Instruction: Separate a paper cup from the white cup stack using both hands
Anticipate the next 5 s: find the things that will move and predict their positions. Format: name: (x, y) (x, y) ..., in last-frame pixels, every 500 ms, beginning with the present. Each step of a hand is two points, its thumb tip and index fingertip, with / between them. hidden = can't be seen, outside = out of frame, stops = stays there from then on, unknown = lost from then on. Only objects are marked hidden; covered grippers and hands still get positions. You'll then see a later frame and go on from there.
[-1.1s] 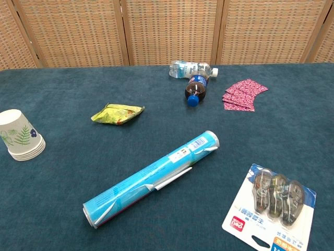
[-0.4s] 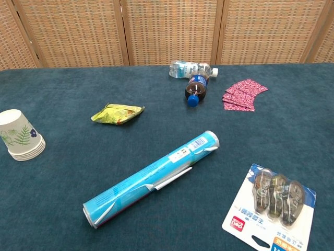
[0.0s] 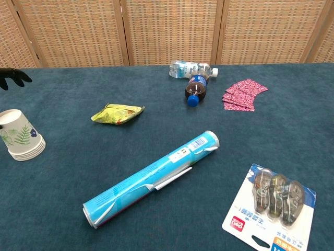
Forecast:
white paper cup with leaf print: (19, 132) (20, 131) (25, 119) (49, 86) (122, 54) (169, 54) (187, 60) (190, 63) (189, 62) (189, 62) (175, 57)
stack of white paper cups: (22, 136) (22, 136) (29, 123) (56, 91) (130, 57) (178, 56) (195, 61) (198, 63) (197, 62) (197, 62) (229, 56)
left robot hand: (2, 127)/(7, 89) (7, 136)/(4, 108) (17, 126)/(5, 102) (42, 92)/(29, 72) (114, 55)/(107, 34) (162, 52)/(149, 34) (180, 58)/(166, 42) (185, 62)/(170, 47) (185, 63)/(170, 49) (185, 63)/(170, 50) (170, 62)/(156, 47)
right robot hand: outside outside outside outside outside (292, 57)/(265, 11) (250, 59)/(229, 27) (221, 58)/(206, 39) (218, 55)/(207, 44) (217, 55)/(211, 49) (243, 39)/(234, 32)

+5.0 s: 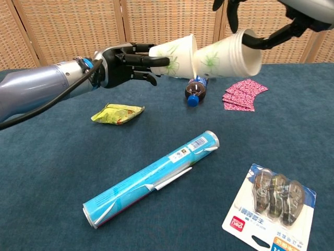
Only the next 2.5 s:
white paper cup with leaf print: (175, 57) (123, 49) (78, 68) (45, 99) (50, 116) (50, 117)
stack of white paper cups: (229, 56) (274, 65) (290, 89) (293, 115) (287, 123) (288, 123)
left robot hand: (170, 62)/(156, 47) (118, 51)/(108, 34) (71, 72)/(64, 49) (36, 104)/(27, 80) (36, 117)/(29, 89) (35, 109)/(37, 67)
right robot hand: (243, 39)/(234, 32) (284, 47)/(274, 43) (293, 74)/(284, 72) (293, 104)/(282, 101) (297, 111)/(269, 97) (292, 99)/(252, 75)

